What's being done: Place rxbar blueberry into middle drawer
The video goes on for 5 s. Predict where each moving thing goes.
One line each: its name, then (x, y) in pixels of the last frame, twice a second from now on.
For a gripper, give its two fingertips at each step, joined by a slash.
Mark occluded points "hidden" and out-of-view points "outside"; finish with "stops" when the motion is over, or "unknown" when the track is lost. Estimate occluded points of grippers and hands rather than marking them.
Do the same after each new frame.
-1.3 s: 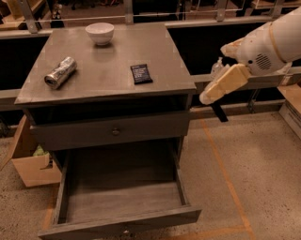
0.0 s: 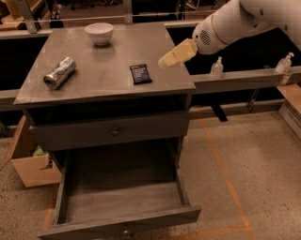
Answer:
dark blue rxbar snack bar: (141, 74) (141, 74) (141, 74) (141, 74) (141, 74) (141, 74) (141, 74) (141, 74) (144, 72) (148, 69) (152, 67)
robot gripper with yellow fingers: (161, 64)/(199, 37) (158, 63)/(198, 38) (151, 59)/(195, 44) (141, 58)/(190, 50) (132, 63)/(181, 55) (126, 68)/(172, 59) (123, 72)/(163, 64) (128, 72)/(156, 66) (132, 69)/(154, 65) (135, 65)/(155, 62) (139, 61)/(155, 59)

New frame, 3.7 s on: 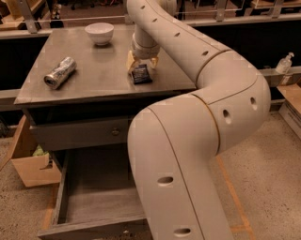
dark blue rxbar snack bar: (141, 74) (145, 71) (150, 68) (151, 68) (146, 71) (140, 74) (131, 92) (119, 117) (114, 126) (118, 143) (120, 158)
robot gripper with yellow fingers: (129, 72)/(154, 67) (133, 68)/(154, 64) (136, 64)/(155, 61) (137, 62)/(152, 59) (133, 64)/(144, 60) (128, 67)/(136, 62) (119, 87)/(126, 80) (107, 116)/(114, 106) (102, 126)/(109, 115) (107, 143)/(114, 130) (111, 161)/(116, 146)

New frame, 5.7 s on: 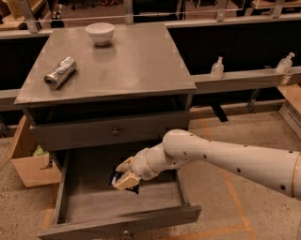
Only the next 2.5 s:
dark blue rxbar snack bar: (124, 181) (126, 195) (130, 192) (133, 186) (130, 190) (128, 194)
robot gripper with yellow fingers: (116, 186)/(117, 170) (117, 200)/(119, 184) (122, 197)/(124, 184) (125, 191)/(126, 179) (122, 194)/(129, 170) (120, 198)/(133, 161)

